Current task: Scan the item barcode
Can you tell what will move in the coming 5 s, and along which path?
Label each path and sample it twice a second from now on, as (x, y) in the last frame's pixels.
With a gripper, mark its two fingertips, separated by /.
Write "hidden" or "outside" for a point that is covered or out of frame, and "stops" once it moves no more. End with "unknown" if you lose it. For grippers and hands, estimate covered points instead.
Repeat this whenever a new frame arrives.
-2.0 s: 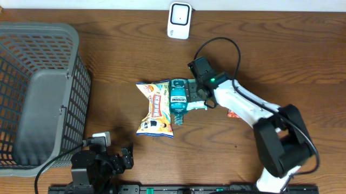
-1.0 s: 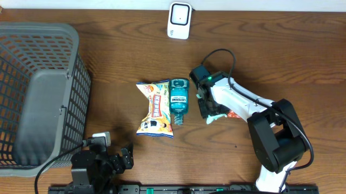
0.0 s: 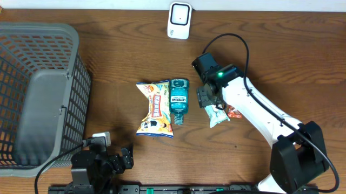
light teal wipes packet: (215, 110) (215, 110) (215, 109) (204, 114) (190, 119) (196, 109) (201, 108) (204, 109) stops
robot's right gripper: (205, 100)/(223, 96) (203, 110)/(220, 103) (213, 111)/(220, 107) (205, 113)/(205, 113) (188, 122)/(188, 122) (189, 113)/(189, 113) (198, 112)/(214, 102) (206, 99)/(206, 99) (204, 96)/(204, 96) (202, 93)/(202, 93) (200, 101)/(200, 101)

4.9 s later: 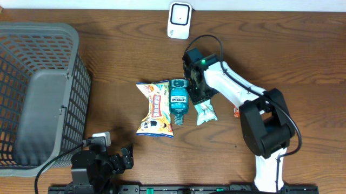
light teal wipes packet: (204, 109) (206, 108) (207, 110) (206, 111) (206, 112) (206, 112) (206, 112) (207, 111) (208, 111) (202, 118) (188, 126)
robot's right gripper: (200, 100)/(200, 100) (204, 92)/(204, 92) (204, 108)/(204, 108) (205, 108)/(205, 108) (201, 107)/(218, 101) (202, 109)/(227, 99) (195, 115)/(215, 109) (200, 116)/(214, 110) (210, 113)/(210, 113) (193, 126)/(193, 126) (188, 132)/(188, 132)

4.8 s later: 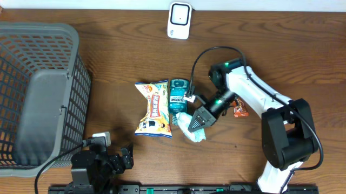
light teal wipes packet: (190, 127) (186, 125) (184, 125) (184, 126) (184, 126) (184, 126) (184, 125) (182, 122) (189, 66) (194, 47) hidden
robot's right gripper: (190, 130)/(190, 130) (185, 129)/(185, 129) (185, 129)/(185, 129) (185, 130)/(185, 130) (185, 130)/(185, 130) (185, 129)/(185, 129) (185, 130)/(185, 130) (185, 127)/(185, 127) (192, 71)/(192, 71) (197, 36)/(197, 36) (194, 19)/(194, 19)

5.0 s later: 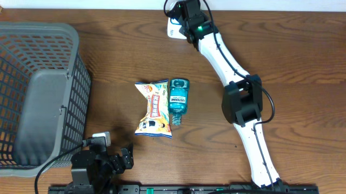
light teal wipes packet: hidden hidden (304, 47) (313, 55) (326, 66) (340, 78) hidden hidden (345, 83) stops
robot's right gripper: (194, 19)/(194, 19) (197, 24)/(197, 24) (280, 21)/(280, 21) (343, 65)/(343, 65) outside outside outside (240, 9)/(272, 5) (218, 59)/(245, 50) (217, 92)/(230, 83) (224, 100)/(235, 93)

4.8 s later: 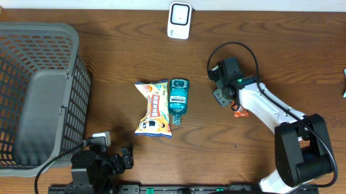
red candy bar: (234, 98) (228, 98) (218, 99) (191, 101) (185, 106) (183, 110) (181, 111) (180, 111) (185, 111) (190, 112) (194, 111)
robot's right gripper: (220, 97)/(231, 89) (233, 98)/(237, 96) (208, 100)/(208, 100) (187, 103)/(187, 103) (185, 107)/(185, 107) (183, 113)/(185, 113) (182, 115)/(188, 113) (181, 118)/(185, 111) (180, 119)/(181, 117) (187, 118)/(187, 118) (190, 119)/(190, 119)

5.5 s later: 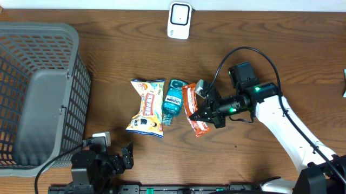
red candy bar: (195, 110) hidden hidden hidden hidden hidden hidden (327, 69) hidden hidden hidden
robot's right gripper: (191, 116)/(191, 116) (199, 79)/(199, 79) (207, 58)/(207, 58) (205, 18)/(205, 18) (198, 18)/(198, 18) (201, 20)/(201, 20) (242, 18)/(242, 18) (325, 57)/(325, 57) (343, 80)/outside (327, 59)/outside (248, 32)/(274, 41)

